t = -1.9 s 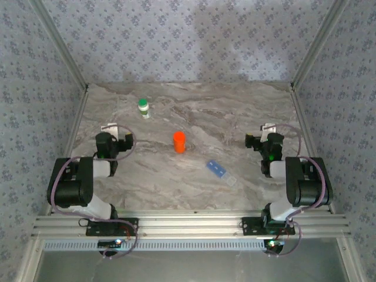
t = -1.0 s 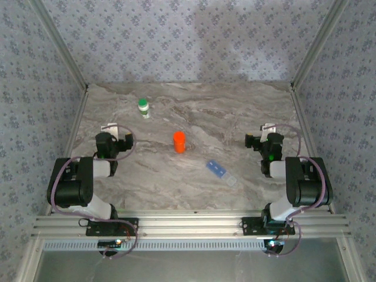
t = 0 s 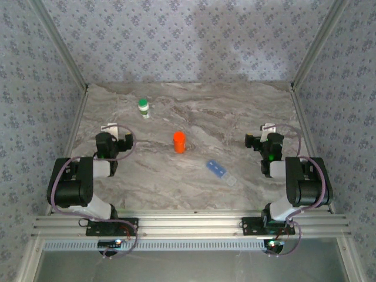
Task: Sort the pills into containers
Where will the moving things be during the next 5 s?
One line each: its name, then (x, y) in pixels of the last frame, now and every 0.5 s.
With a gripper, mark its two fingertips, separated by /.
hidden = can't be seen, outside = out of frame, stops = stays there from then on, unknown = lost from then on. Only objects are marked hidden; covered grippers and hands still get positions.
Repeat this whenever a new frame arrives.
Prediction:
robot's left gripper: (108, 135)/(128, 134) (108, 135)/(128, 134) (99, 133)/(120, 128) (90, 148)/(106, 134) (120, 139)/(138, 131) (143, 139)/(163, 138) (146, 139)/(166, 139) (146, 139)/(166, 140) (148, 139)/(167, 141) (172, 146)/(188, 153) (174, 147)/(190, 156)
robot's right gripper: (250, 134)/(270, 134) (250, 134)/(270, 134) (250, 134)/(270, 134) (249, 134)/(270, 135) (228, 134)/(250, 135) (218, 155)/(234, 153) (219, 165)/(227, 164) (213, 164)/(219, 162) (215, 154)/(223, 153) (230, 175)/(238, 178) (226, 176)/(232, 179)

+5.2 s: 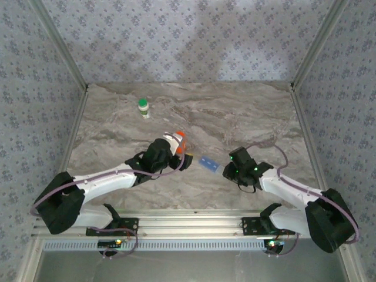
blue and clear pill organizer: (214, 167) (217, 162) (218, 161) (218, 160) (217, 160) (216, 159) (215, 158) (214, 158) (213, 157) stops
robot's left gripper: (174, 146)/(190, 155) (177, 147)/(192, 156) (188, 148)/(202, 160) (195, 151)/(207, 162) (196, 156)/(206, 167) (197, 157)/(206, 168) (199, 160)/(207, 171) (200, 165)/(204, 171) (197, 162)/(203, 166) (193, 159)/(201, 163) (194, 151)/(203, 155)
robot's right gripper: (227, 173)/(232, 176) (230, 156)/(235, 158) (228, 149)/(236, 150) (224, 153)/(231, 155) (223, 153)/(228, 154) (222, 152)/(227, 153) (222, 152)/(227, 153) (221, 151)/(226, 152) (220, 149)/(224, 149) stops

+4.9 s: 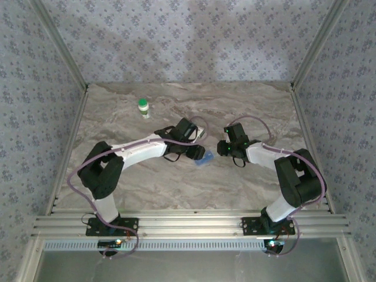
robot's left gripper: (193, 149)/(202, 153) (203, 157)/(210, 161) (205, 163)/(212, 167) (204, 164)/(210, 168) (202, 160)/(208, 165) (199, 154)/(206, 158) (198, 151)/(205, 155) (199, 142)/(205, 146) (197, 137)/(204, 140) (205, 125)/(212, 129) (188, 114)/(196, 116)

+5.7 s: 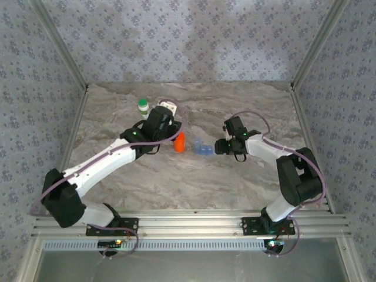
blue and clear pill organizer: (210, 150) (210, 149) (208, 143) (203, 139) (199, 140) stops
orange pill bottle: (179, 142) (179, 142) (179, 142) (179, 142) (178, 142) (178, 142) (178, 142) (178, 142) (183, 136) (199, 125) (208, 123)
robot's left gripper: (168, 121)/(177, 124) (160, 122)/(170, 125) (159, 123)/(169, 125) (156, 125)/(166, 126) (152, 126)/(162, 127) (132, 137)/(145, 136) (130, 140)/(143, 139) (128, 140)/(142, 139) (130, 140)/(144, 139) (133, 135)/(154, 136) (160, 126)/(178, 134)
robot's right gripper: (219, 149)/(230, 149) (217, 149)/(226, 149) (218, 143)/(224, 145) (213, 133)/(218, 136) (210, 130)/(218, 132) (171, 125)/(189, 116) (173, 141)/(187, 132) (173, 142)/(183, 136) (177, 137)/(186, 134) (202, 120)/(212, 119) (213, 118)/(223, 118)

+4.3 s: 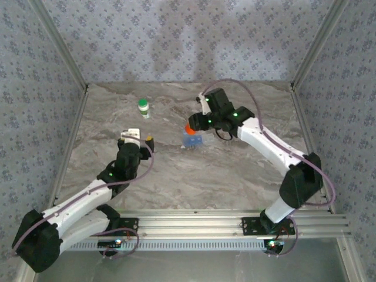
orange pill bottle: (192, 126) (210, 123) (205, 123) (199, 125) (195, 129) (193, 130) (192, 131) (191, 130) (188, 126) (187, 127) (186, 129)
robot's left gripper: (130, 137)/(148, 137) (149, 128)/(169, 133) (176, 127)/(189, 141) (186, 127)/(197, 143) (189, 127)/(197, 141) (191, 129)/(197, 142) (191, 130)/(197, 142) (192, 131)/(196, 142) (188, 128)/(194, 137) (184, 123)/(192, 131) (185, 123)/(192, 131)
robot's right gripper: (192, 123)/(201, 120) (211, 120)/(221, 119) (212, 117)/(221, 116) (199, 124)/(207, 122) (196, 127)/(203, 125) (194, 129)/(200, 127) (193, 130)/(199, 129) (192, 130)/(199, 129) (193, 120)/(205, 119) (187, 113)/(200, 113) (188, 113)/(192, 113)

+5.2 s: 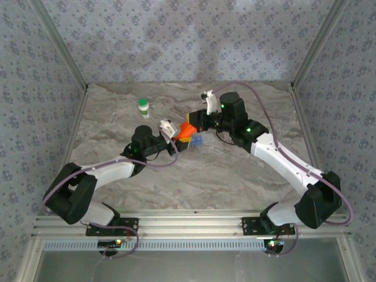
robot's left gripper: (184, 129)/(190, 137) (182, 128)/(187, 138) (182, 126)/(188, 135) (184, 125)/(190, 135) (188, 128)/(192, 139) (183, 125)/(189, 134) (183, 126)/(190, 134) (184, 128)/(191, 136) (183, 127)/(190, 135) (184, 128)/(190, 136) (186, 135)/(189, 146)
robot's right gripper: (187, 116)/(188, 116) (189, 113)/(199, 111) (187, 116)/(199, 119) (183, 119)/(191, 120) (182, 127)/(191, 122) (185, 116)/(198, 113) (184, 116)/(196, 116) (184, 116)/(194, 117) (183, 117)/(192, 118) (184, 119)/(191, 119) (189, 133)/(191, 126)

